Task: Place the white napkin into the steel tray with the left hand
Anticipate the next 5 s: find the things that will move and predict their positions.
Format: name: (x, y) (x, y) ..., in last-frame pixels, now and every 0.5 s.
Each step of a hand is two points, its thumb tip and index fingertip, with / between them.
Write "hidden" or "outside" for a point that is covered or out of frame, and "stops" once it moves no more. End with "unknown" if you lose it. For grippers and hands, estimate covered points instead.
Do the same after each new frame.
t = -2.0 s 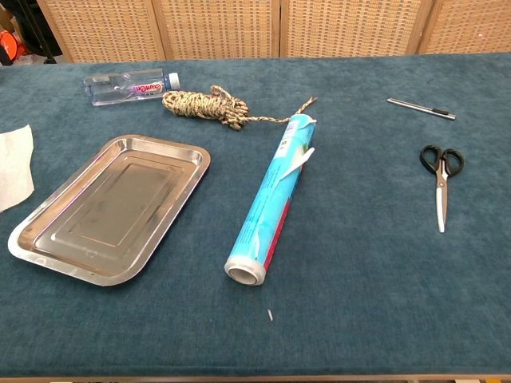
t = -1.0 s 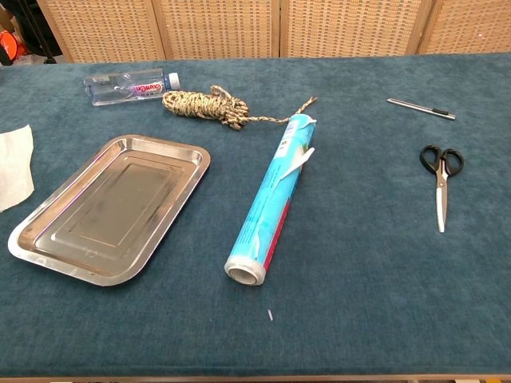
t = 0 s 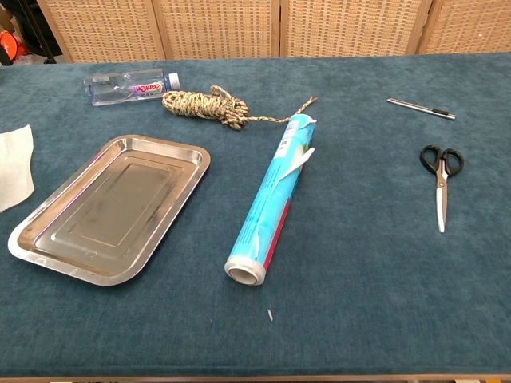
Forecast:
white napkin: (14, 168) (14, 168) (14, 168) (15, 168) (17, 166) (18, 152) (26, 123) (48, 113) (76, 118) (103, 141) (107, 171)
left robot hand: outside outside outside outside outside outside outside outside (30, 93)/(30, 91) (48, 123)/(50, 119) (46, 153)/(49, 150)

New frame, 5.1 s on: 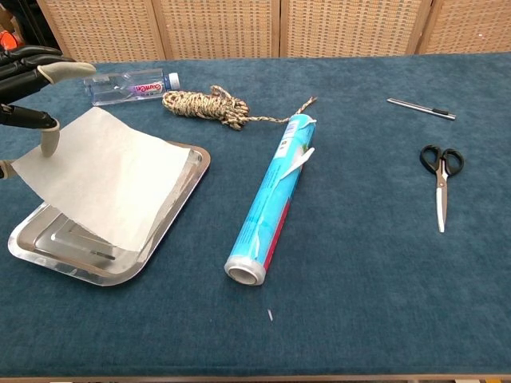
white napkin: (106, 177) (106, 194) (104, 201) (105, 204) stops
left robot hand: (45, 159)/(47, 156) (46, 175)/(49, 173) (43, 184)/(46, 180) (43, 188)/(44, 181) (45, 185)/(44, 176) (46, 179)/(65, 155) (53, 184)/(89, 144) (63, 195)/(104, 145) (66, 193)/(103, 154) (71, 201)/(105, 169) (82, 212)/(113, 181)

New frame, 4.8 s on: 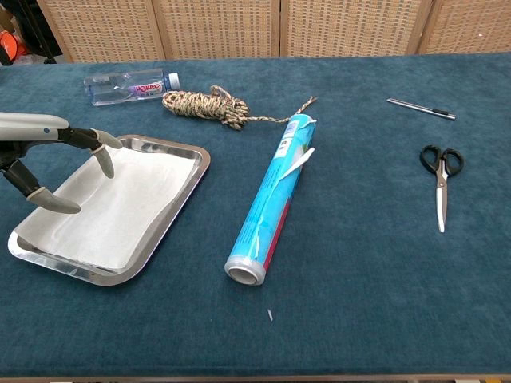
left robot hand: (79, 209)/(111, 177) (87, 217)/(117, 187) (101, 226)/(130, 195) (111, 231)/(139, 200) (118, 232)/(145, 200) (125, 226)/(148, 195) (130, 221)/(153, 189) (130, 210)/(159, 173) (125, 221)/(163, 178) (110, 254)/(157, 208) (86, 277)/(141, 229)

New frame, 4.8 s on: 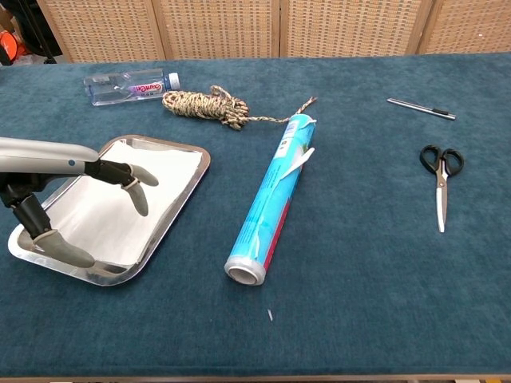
left robot hand: (93, 263)/(145, 215) (75, 298)/(135, 248) (68, 306)/(130, 257) (59, 312)/(123, 263) (55, 308)/(118, 259) (47, 307)/(112, 257) (38, 306)/(104, 258) (33, 303)/(99, 256) (42, 272)/(107, 225) (47, 184)/(111, 137) (0, 144)/(55, 97)

